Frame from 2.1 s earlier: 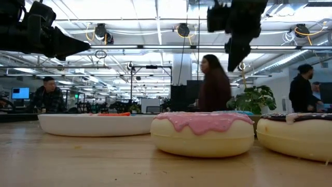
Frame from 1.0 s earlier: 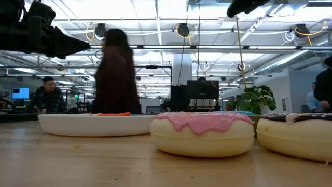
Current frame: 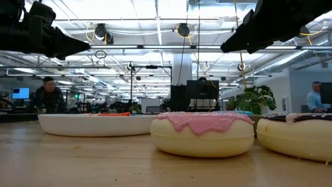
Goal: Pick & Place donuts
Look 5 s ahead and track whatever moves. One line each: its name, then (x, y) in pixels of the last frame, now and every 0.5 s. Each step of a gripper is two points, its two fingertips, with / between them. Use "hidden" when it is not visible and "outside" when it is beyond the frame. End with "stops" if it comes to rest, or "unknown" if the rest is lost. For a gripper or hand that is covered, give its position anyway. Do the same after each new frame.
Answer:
chocolate-frosted donut: (311, 137) (311, 137) (311, 137) (311, 137) (312, 136) (310, 104) (301, 58) (277, 54) (286, 97) (285, 104) (288, 108)
robot's right gripper: (224, 44)/(224, 44) outside (267, 14)/(266, 14) (293, 31)/(256, 51) (313, 116)/(272, 113) (331, 163)/(291, 151) (302, 50)/(297, 53) (272, 63)/(271, 64) (283, 106)/(282, 106) (285, 113)/(284, 113) (287, 110)/(280, 113)

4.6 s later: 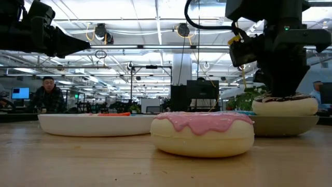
chocolate-frosted donut: (285, 105) (288, 109) (290, 111) stops
robot's right gripper: (282, 113)/(282, 113) (286, 109)/(278, 114) (279, 101)/(270, 108) (248, 53)/(244, 66) outside/(222, 5) outside outside (213, 24)/(213, 24) (192, 1)/(192, 1) (157, 40)/(157, 40) (158, 4)/(157, 6)

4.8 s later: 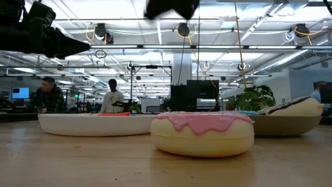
pink-frosted donut: (202, 134) (202, 134) (202, 134) (202, 134) (202, 135) (186, 85) hidden hidden hidden (234, 76) (230, 93)
robot's right gripper: (148, 15)/(148, 15) (170, 9)/(165, 26) (166, 55)/(159, 73) (180, 94)/(171, 101) (185, 156)/(174, 150) (166, 94)/(164, 97) outside outside outside (225, 48)/(225, 48) (216, 99)/(215, 100)

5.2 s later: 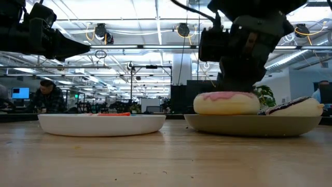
robot's left gripper: (91, 48)/(91, 48) (91, 48)/(91, 48) (91, 48)/(91, 48) (91, 47)/(91, 47) (86, 30)/(85, 30) (75, 23)/(75, 23) (79, 42)/(79, 42) (81, 45)/(81, 45) stops
robot's right gripper: (215, 110)/(215, 111) (218, 119)/(217, 120) (218, 111)/(217, 117) (232, 58)/(231, 67) outside (275, 16)/(274, 16) (271, 42)/(271, 42) (267, 55)/(267, 55) stops

